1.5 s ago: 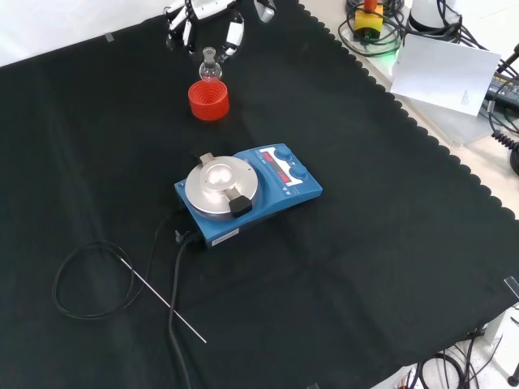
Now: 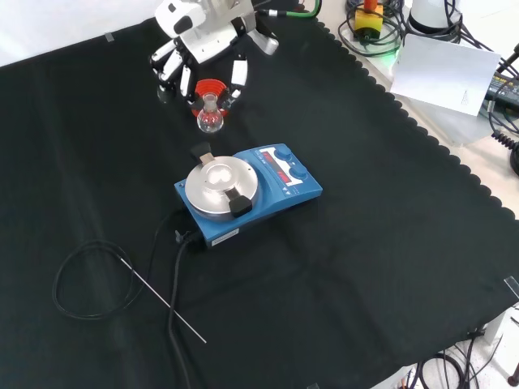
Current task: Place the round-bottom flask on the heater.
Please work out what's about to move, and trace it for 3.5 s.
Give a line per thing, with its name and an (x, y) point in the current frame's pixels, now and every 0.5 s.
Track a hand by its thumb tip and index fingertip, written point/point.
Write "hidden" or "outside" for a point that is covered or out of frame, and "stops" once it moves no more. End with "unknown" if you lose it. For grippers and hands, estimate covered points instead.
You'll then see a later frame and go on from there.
clear glass round-bottom flask: (210, 117) (213, 133) (215, 148) (217, 157) (218, 164) (219, 168) stops
white five-fingered robot hand: (221, 105)/(199, 106) (224, 123)/(200, 124) (226, 139)/(202, 140) (228, 149)/(204, 150) (230, 156)/(205, 157) (232, 159)/(206, 160) (226, 155)/(187, 158) (227, 153)/(180, 155)

